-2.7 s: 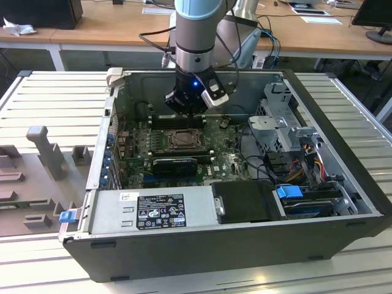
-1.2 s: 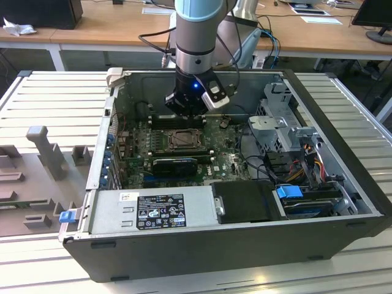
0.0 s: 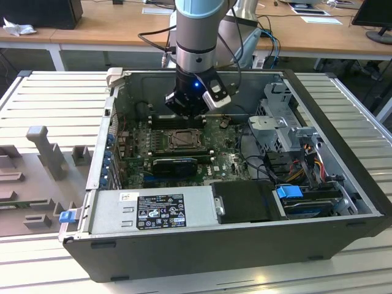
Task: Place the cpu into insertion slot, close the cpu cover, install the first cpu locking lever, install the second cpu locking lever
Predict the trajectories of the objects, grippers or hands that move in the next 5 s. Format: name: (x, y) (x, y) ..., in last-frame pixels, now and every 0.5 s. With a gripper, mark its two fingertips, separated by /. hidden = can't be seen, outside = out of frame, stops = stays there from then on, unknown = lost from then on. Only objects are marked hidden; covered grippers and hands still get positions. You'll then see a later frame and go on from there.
gripper: (190, 125)/(190, 125) (191, 128)/(191, 128) (192, 122)/(191, 122) (193, 129)/(193, 129) (193, 129)/(193, 129) (194, 133)/(193, 133) (193, 134)/(193, 135) (191, 137)/(191, 137) (186, 141)/(186, 141) (179, 142)/(179, 142) (179, 146)/(178, 146)

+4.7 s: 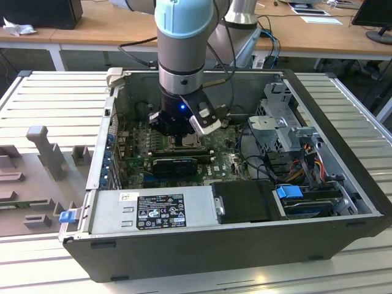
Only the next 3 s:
gripper: (179, 143)/(179, 143) (176, 147)/(176, 147) (173, 147)/(173, 147) (171, 148)/(171, 148) (169, 149)/(169, 149) stops

